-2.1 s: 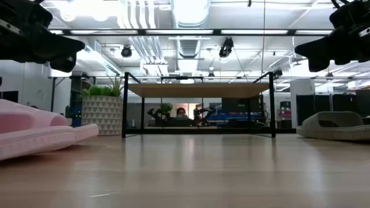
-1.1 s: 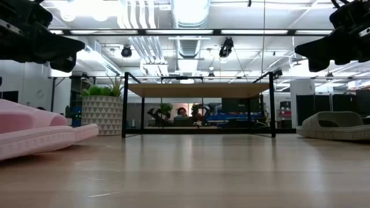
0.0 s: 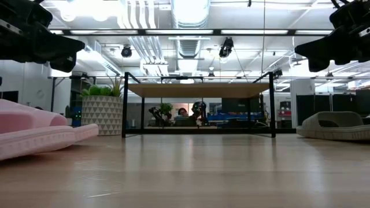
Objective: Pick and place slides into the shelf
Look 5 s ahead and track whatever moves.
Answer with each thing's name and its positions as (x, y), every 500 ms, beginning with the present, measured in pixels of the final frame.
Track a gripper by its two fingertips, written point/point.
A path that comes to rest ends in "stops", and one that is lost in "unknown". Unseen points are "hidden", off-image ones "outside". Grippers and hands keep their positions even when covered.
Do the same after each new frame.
robot's left gripper: (81, 49)/(81, 49) (81, 49)/(81, 49) (81, 49)/(81, 49) (81, 47)/(81, 47) (90, 33)/(87, 30) (91, 29)/(87, 23) (92, 31)/(88, 25) stops
robot's right gripper: (294, 51)/(294, 51) (294, 51)/(294, 51) (294, 51)/(294, 51) (293, 46)/(293, 46) (286, 36)/(283, 38) (278, 32)/(275, 36) (305, 65)/(303, 64) (334, 100)/(326, 92) (327, 112)/(321, 100) (328, 121)/(322, 108) (323, 121)/(322, 113)

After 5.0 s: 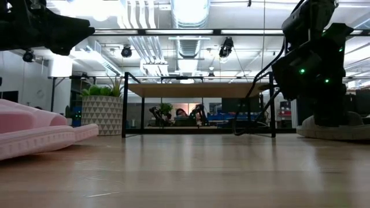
gray slide sandal: (338, 127) (340, 125) (342, 114) (335, 76) (308, 41) (265, 30) (239, 42) (236, 60) (237, 69) (241, 75) (244, 76)
robot's right gripper: (323, 121)/(322, 113) (324, 119)/(324, 118) (325, 105)/(325, 105) (313, 73)/(313, 73) (291, 42)/(291, 42) (248, 26)/(248, 26) (231, 38)/(232, 38) (232, 53)/(232, 53) (232, 60)/(232, 60) (234, 69)/(234, 69) (235, 71)/(235, 71)

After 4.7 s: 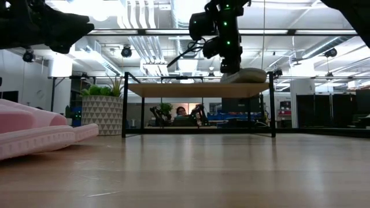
robot's right gripper: (234, 72)/(234, 72) (235, 71)/(235, 71) (235, 75)/(235, 72) (240, 74)/(239, 69) (221, 58)/(221, 56) (229, 73)/(226, 70) (229, 76)/(229, 74) (230, 73)/(230, 73) (233, 69)/(233, 69) (236, 70)/(236, 70) (236, 72)/(236, 72)

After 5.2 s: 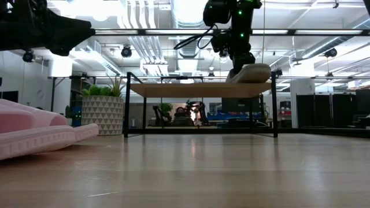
robot's right gripper: (236, 73)/(236, 73) (237, 75)/(236, 71) (236, 62)/(235, 57) (241, 40)/(240, 36) outside/(267, 3) outside outside outside outside outside outside

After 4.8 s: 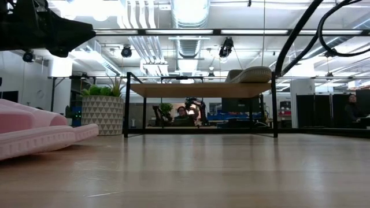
gray slide sandal: hidden hidden (298, 30) (267, 20) (236, 10) (210, 2) (207, 1) (203, 1) (202, 3) (201, 5) (203, 12)
robot's left gripper: (93, 35)/(91, 31) (93, 35)/(91, 31) (93, 35)/(91, 30) (97, 24)/(91, 15) (119, 3)/outside outside outside outside outside (158, 4)/(158, 3) (157, 15)/(157, 14)
robot's right gripper: outside outside (303, 6)/(303, 6) outside outside outside outside outside outside outside outside

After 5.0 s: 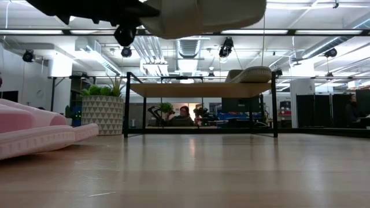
gray slide sandal: (203, 12) (218, 11) (232, 11) (240, 12) (244, 10) (244, 10) (241, 7) (235, 6) (218, 19) (211, 39) (207, 57)
robot's left gripper: (157, 15)/(157, 14) (163, 19)/(163, 18) (180, 21)/(180, 20) (182, 18)/(182, 17) (185, 18)/(185, 17) (185, 17)/(184, 14) (184, 15)/(178, 0) outside (141, 7)/outside (143, 13)/(141, 4) (144, 13)/(142, 3)
robot's right gripper: outside outside outside outside outside outside outside outside (217, 16)/(217, 16) (214, 36)/(214, 36) (212, 48)/(212, 48)

